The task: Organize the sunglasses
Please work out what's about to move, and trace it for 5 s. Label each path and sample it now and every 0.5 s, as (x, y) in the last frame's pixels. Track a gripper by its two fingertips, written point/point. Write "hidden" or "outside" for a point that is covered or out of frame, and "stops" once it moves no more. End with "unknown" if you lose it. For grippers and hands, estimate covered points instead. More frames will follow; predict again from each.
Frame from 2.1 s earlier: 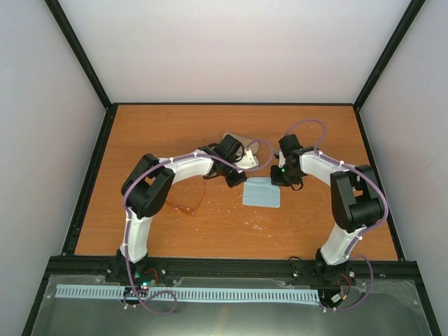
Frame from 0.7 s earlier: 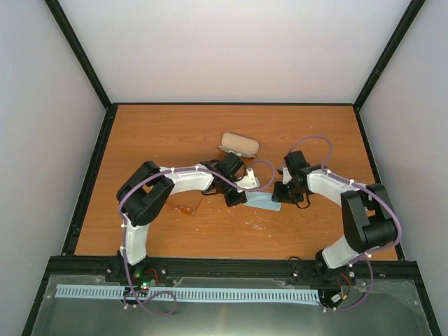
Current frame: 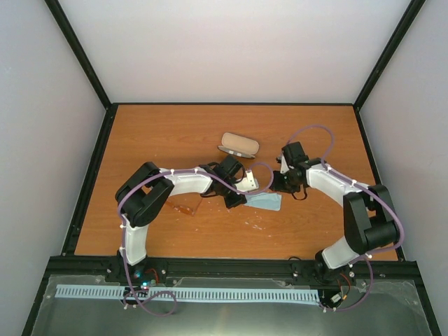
robot's left gripper: (246, 202)/(246, 203) (246, 202)/(246, 203) (246, 201)/(246, 203) (244, 195)/(247, 207) (240, 185)/(247, 205) (234, 177)/(242, 196) (235, 178)/(242, 192) (242, 179)/(247, 190) (240, 183)/(245, 194) (244, 184)/(247, 190) (246, 188)/(246, 188)
robot's right gripper: (270, 187)/(278, 188) (267, 194)/(272, 194) (270, 205)/(274, 206) (271, 205)/(280, 206) (272, 200)/(286, 201) (270, 198)/(283, 199) (272, 199)/(277, 199) stops

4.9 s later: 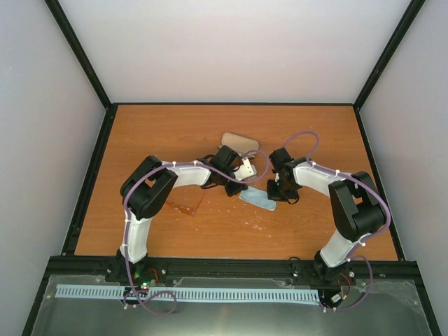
light blue cleaning cloth: (258, 198) (257, 196) (250, 182) (244, 165) (241, 156) (239, 150) (238, 147) (237, 144) stops
robot's left gripper: (246, 188)/(246, 188) (245, 186)/(245, 186) (240, 172)/(240, 172) (232, 155)/(232, 156) (231, 145)/(231, 145) (227, 137)/(227, 137) (228, 144)/(228, 144) (226, 138)/(226, 138) (225, 138)/(225, 138) (224, 136)/(224, 136) (222, 136)/(224, 138)
robot's right gripper: (274, 199)/(275, 199) (272, 195)/(272, 195) (265, 181)/(266, 181) (259, 166)/(259, 166) (254, 156)/(255, 156) (250, 151)/(251, 151) (252, 149)/(252, 149) (254, 146)/(254, 146) (254, 141)/(254, 141) stops

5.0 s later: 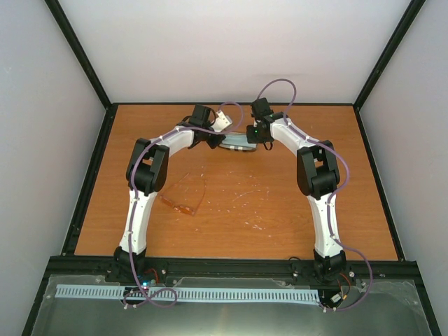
translucent orange sunglasses: (184, 198) (184, 198) (184, 198) (184, 198) (184, 198) (185, 198) (187, 198) (190, 198) (205, 193) (226, 185) (230, 183)
robot's left gripper: (222, 136)/(224, 138) (218, 133)/(223, 139) (210, 125)/(224, 139) (177, 119)/(192, 132) (130, 160)/(147, 170) (123, 167)/(142, 174) (119, 167)/(137, 173) (121, 168)/(138, 174) (123, 170)/(140, 176) stops
robot's right gripper: (255, 139)/(255, 139) (251, 139)/(261, 138) (251, 135)/(264, 135) (253, 139)/(268, 138) (199, 179)/(210, 171) (174, 208)/(183, 197) (176, 213)/(183, 204) (189, 218)/(195, 210) (214, 214)/(218, 208) (238, 192)/(248, 180) (222, 176)/(222, 176)

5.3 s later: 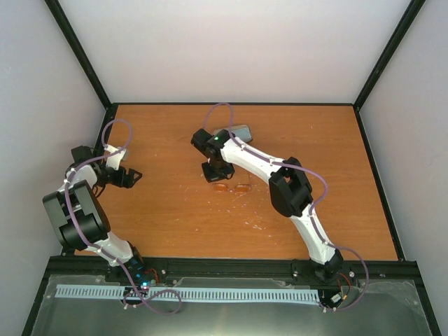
translucent orange sunglasses: (232, 182) (231, 183) (228, 190) (227, 192) (227, 192) (227, 192) (227, 192) (227, 194) (223, 188) (214, 171) (212, 161)
robot's left gripper: (124, 170)/(141, 175) (124, 169)/(141, 175) (125, 169)/(141, 175) (126, 170)/(142, 175) (126, 167)/(142, 172) (127, 169)/(143, 174) (126, 167)/(142, 173) (126, 167)/(142, 173) (130, 167)/(144, 172) (164, 143)/(168, 148) (198, 138)/(199, 144)
robot's right gripper: (217, 179)/(218, 179) (217, 184)/(217, 184) (222, 199)/(223, 199) (219, 186)/(235, 184) (241, 195)/(255, 202) (230, 185)/(241, 195) (230, 193)/(239, 202) (231, 199)/(236, 204) (235, 200)/(237, 202) (218, 172)/(220, 172) (210, 169)/(211, 168)

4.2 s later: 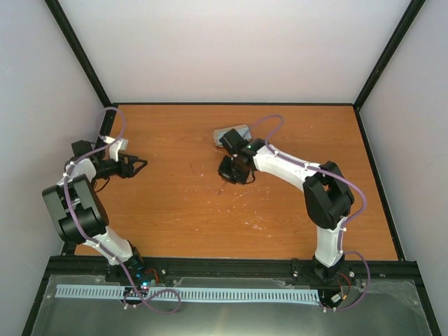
translucent orange sunglasses: (214, 176) (213, 166) (212, 157) (225, 150) (230, 143) (224, 137) (221, 145) (237, 142) (246, 131) (250, 122) (264, 119)
robot's left gripper: (139, 159)/(147, 163) (181, 136)/(183, 141) (203, 141)/(205, 146) (200, 140)/(204, 146) (207, 162)/(207, 162) (211, 159)/(211, 159) (215, 146)/(215, 148) (208, 149)/(210, 150) (216, 164)/(217, 164) (221, 153)/(225, 156) (226, 133)/(231, 139)
robot's right gripper: (224, 179)/(226, 180) (215, 172)/(217, 171) (206, 162)/(207, 161) (219, 151)/(221, 150) (236, 139)/(238, 139) (224, 135)/(226, 136) (217, 148)/(219, 148) (232, 145)/(233, 145) (244, 124)/(246, 124) (246, 123)/(248, 123) (262, 120)/(264, 120)

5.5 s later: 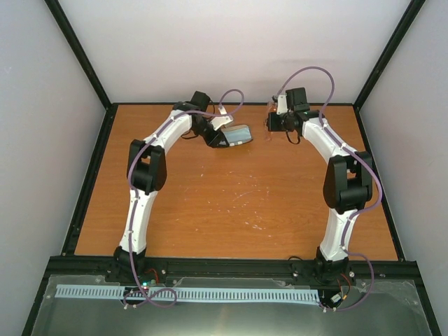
light blue cleaning cloth: (233, 136) (233, 136) (234, 135) (233, 136) (230, 153) (233, 182) (236, 191) stops
open beige glasses case: (232, 136) (233, 136) (233, 136) (232, 137) (230, 153) (232, 182) (235, 192) stops
translucent orange sunglasses: (270, 121) (270, 122) (270, 122) (270, 122) (271, 128) (263, 150) (252, 162) (249, 167) (241, 176) (239, 181) (240, 182)
robot's left gripper: (225, 141)/(228, 147) (224, 143)/(228, 149) (225, 148)/(227, 151) (227, 150)/(227, 151) (218, 165)/(218, 166) (216, 194)/(216, 196) (217, 198)/(215, 202) (223, 177)/(217, 195) (212, 203)/(212, 203) (213, 211)/(213, 211) (215, 198)/(215, 199)
robot's right gripper: (266, 123)/(268, 123) (266, 124)/(268, 124) (266, 123)/(268, 123) (266, 124)/(268, 124) (269, 132)/(271, 131) (257, 155)/(258, 153) (247, 165)/(248, 164) (248, 166)/(249, 165) (238, 176)/(239, 174) (236, 183)/(237, 181) (237, 186)/(238, 185)

